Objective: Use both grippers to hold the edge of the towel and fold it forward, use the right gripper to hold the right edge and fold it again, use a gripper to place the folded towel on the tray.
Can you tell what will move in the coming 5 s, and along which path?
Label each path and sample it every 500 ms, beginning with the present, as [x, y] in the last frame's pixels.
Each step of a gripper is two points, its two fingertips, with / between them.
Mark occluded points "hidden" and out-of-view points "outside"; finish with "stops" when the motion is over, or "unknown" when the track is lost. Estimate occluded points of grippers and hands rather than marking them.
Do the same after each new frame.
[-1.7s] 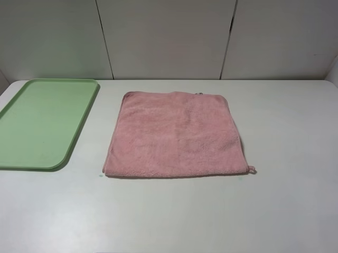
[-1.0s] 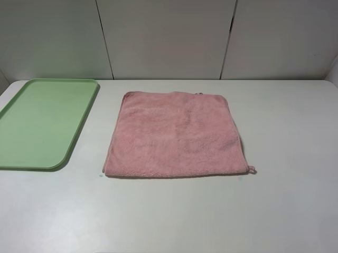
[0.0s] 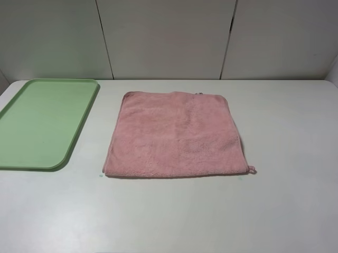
left gripper: outside outside outside outside [27, 176]/[8, 126] [41, 178]/[22, 125] [59, 177]/[46, 126] [72, 179]/[70, 133] [85, 183]/[91, 141] [93, 186]/[104, 147] [98, 190]/[110, 152]
right gripper: outside outside outside outside [316, 151]/[337, 102] [304, 153]/[322, 103] [289, 157]/[298, 108] [280, 159]/[285, 112] [272, 159]/[278, 115] [269, 158]/[274, 116] [268, 156]/[274, 114]

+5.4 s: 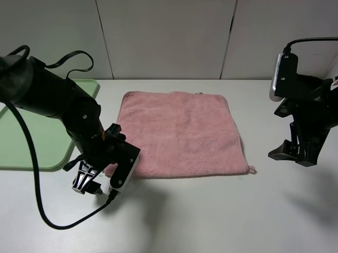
left gripper: [102, 192]/[116, 156] [102, 192]/[116, 156] [102, 192]/[116, 156] [103, 192]/[117, 156] [104, 191]/[117, 155] [107, 187]/[118, 157] [111, 181]/[119, 160] [114, 176]/[119, 163] [117, 172]/[119, 166] [116, 171]/[118, 167] [108, 164]/[110, 160]
right gripper: [268, 155]/[274, 113] [262, 155]/[264, 112] [252, 170]/[252, 131] [247, 177]/[248, 141] [241, 185]/[243, 151] [238, 185]/[240, 155] [237, 180]/[239, 156] [236, 176]/[239, 159] [236, 173]/[239, 165] [239, 169]/[242, 165] [240, 172]/[242, 167]

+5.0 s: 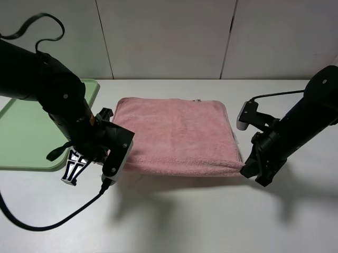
pink towel: [174, 138] [172, 137] [172, 139] [179, 143] [181, 145] [180, 147] [175, 151] [172, 153] [172, 152] stops
left gripper: [108, 164]/[110, 160] [101, 157]/[103, 153] [99, 162]/[101, 158] [93, 150]/[95, 145] [95, 145]/[96, 140] [99, 141]/[100, 136] [102, 139]/[103, 135] [107, 137]/[108, 133] [110, 135]/[111, 131] [113, 133]/[114, 129] [112, 133]/[113, 128]
right gripper: [240, 172]/[242, 168] [244, 158]/[246, 154] [256, 150]/[259, 145] [266, 146]/[269, 141] [270, 143]/[274, 138] [270, 143]/[274, 139] [264, 148]/[267, 143] [254, 145]/[257, 141] [248, 139]/[250, 135] [243, 134]/[245, 130] [244, 133]/[245, 129]

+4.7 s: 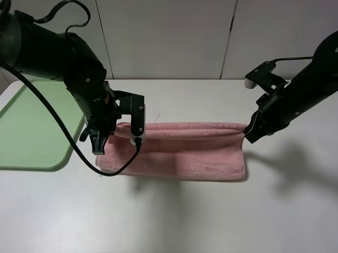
left gripper: [113, 132]/[114, 129] [111, 133]/[113, 128] [113, 139]/[113, 124] [117, 144]/[116, 119] [119, 143]/[117, 118] [121, 142]/[118, 117] [113, 146]/[110, 121] [98, 134]/[89, 115] [65, 120]/[51, 105] outside outside
right gripper: [243, 133]/[245, 129] [244, 132]/[245, 129] [240, 135]/[244, 127] [235, 137]/[241, 125] [235, 137]/[241, 125] [235, 137]/[241, 125] [235, 136]/[241, 124] [235, 136]/[241, 124] [235, 136]/[241, 124] [234, 135]/[240, 123] [233, 135]/[239, 122]

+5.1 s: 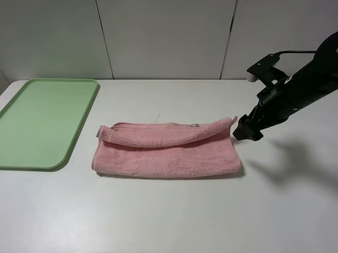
right gripper: [233, 134]/[239, 122] [233, 134]/[239, 122] [233, 134]/[239, 122] [233, 133]/[239, 121] [233, 133]/[239, 121] [229, 133]/[236, 122] [210, 135]/[216, 125] [183, 144]/[189, 135] [166, 151]/[170, 144] [162, 154]/[166, 147] [160, 149]/[164, 143]

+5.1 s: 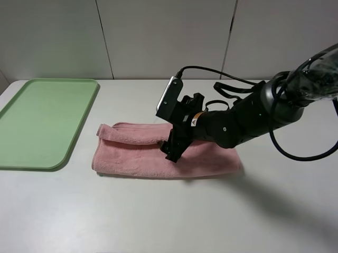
pink towel: [167, 149] [167, 149] [166, 148] [166, 148] [166, 148] [166, 148] [166, 148] [168, 149] [175, 151] [185, 153] [213, 153]
right gripper: [160, 148]/[164, 142] [160, 132]/[163, 126] [160, 116]/[162, 110] [172, 115]/[174, 106] [203, 140]/[205, 125] [205, 153]/[206, 137] [208, 154]/[205, 140] [215, 156]/[204, 143] [226, 157]/[210, 143] [237, 155]/[222, 140] [265, 148]/[251, 131]

